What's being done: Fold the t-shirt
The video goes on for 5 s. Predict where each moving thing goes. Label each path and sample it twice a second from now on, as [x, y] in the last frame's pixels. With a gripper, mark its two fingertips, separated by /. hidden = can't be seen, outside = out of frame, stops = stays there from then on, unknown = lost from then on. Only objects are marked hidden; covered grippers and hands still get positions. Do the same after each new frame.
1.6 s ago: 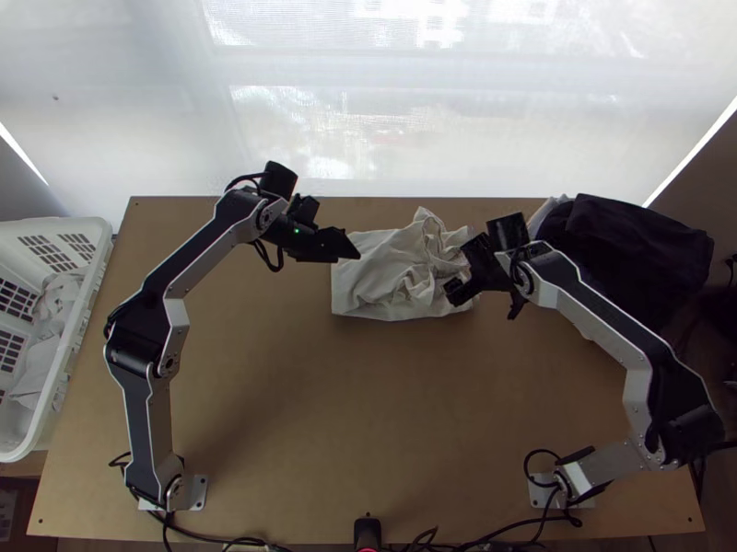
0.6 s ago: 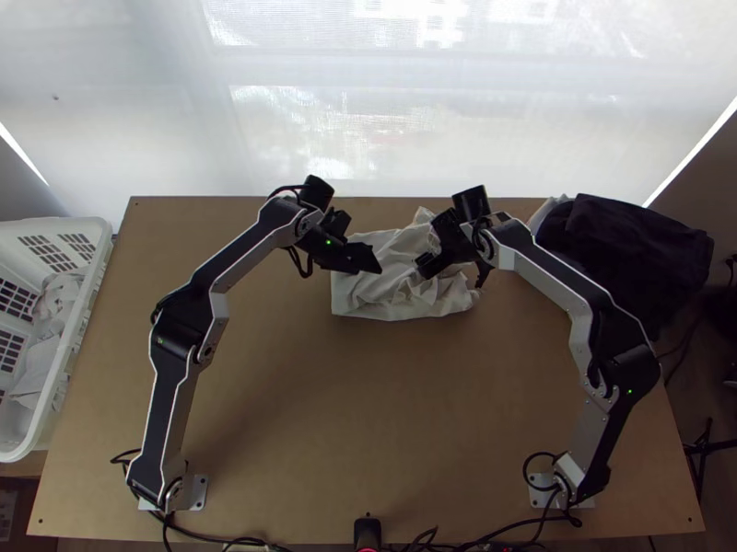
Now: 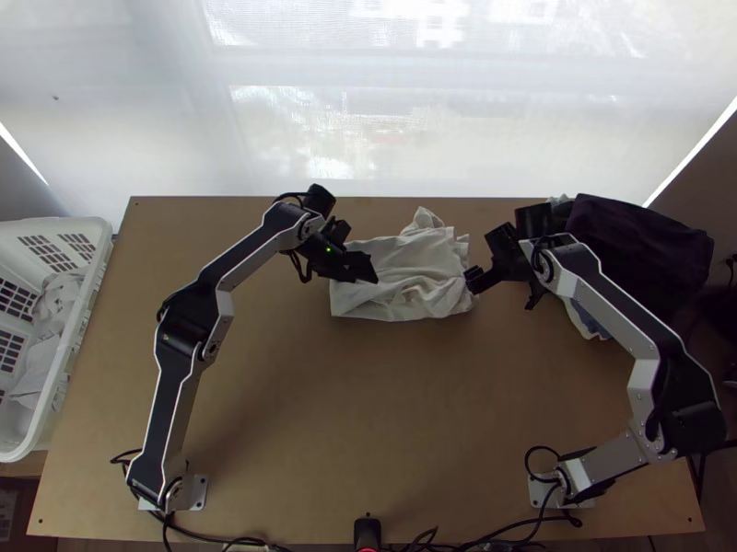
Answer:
robot's right gripper: [463, 275]/[495, 256] [435, 263]/[468, 241] [410, 306]/[439, 283] [446, 311]/[475, 290] [448, 294]/[478, 267] [404, 318]/[421, 278] [389, 325]/[399, 286] [397, 328]/[403, 291] [400, 305]/[407, 271] [398, 308]/[405, 273] [398, 301]/[403, 268]

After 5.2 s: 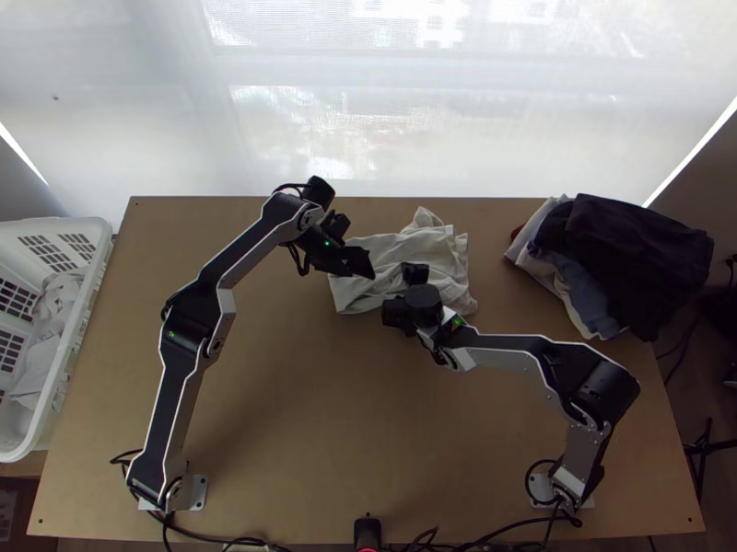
white t-shirt: [405, 269] [398, 260] [415, 248] [431, 237] [467, 214] [580, 160] [680, 175] [676, 215] [646, 236] stops
robot's left gripper: [351, 278]/[376, 280] [349, 280]/[374, 282] [320, 235]/[348, 238] [251, 200]/[282, 202] [204, 212]/[237, 212] [191, 233]/[225, 234] [188, 244]/[222, 246] [186, 251]/[220, 252] [181, 253]/[216, 254] stops
robot's right gripper: [397, 292]/[401, 259] [392, 281]/[393, 266] [398, 277]/[398, 274] [412, 247]/[413, 243] [469, 193]/[472, 189] [601, 146]/[607, 143] [719, 168]/[726, 165] [678, 204]/[683, 202] [633, 232]/[637, 230] [612, 241]/[654, 223] [604, 201]/[664, 183]

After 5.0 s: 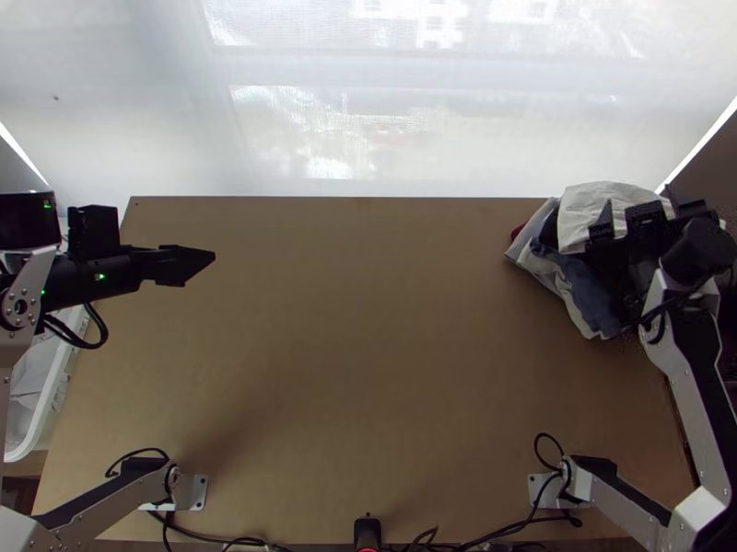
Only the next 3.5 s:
robot's left gripper: [183, 258]/[217, 258] [184, 273]/[217, 273] [184, 278]/[218, 278] [170, 273]/[207, 273] [137, 289]/[182, 289] [130, 326]/[178, 328] [136, 341]/[178, 335] [140, 345]/[182, 339]
robot's right gripper: [604, 201]/[664, 183] [593, 197]/[641, 191] [580, 238]/[622, 235] [597, 199]/[644, 197] [557, 223]/[610, 218] [537, 316]/[588, 309] [537, 336]/[580, 341] [541, 338]/[580, 346]

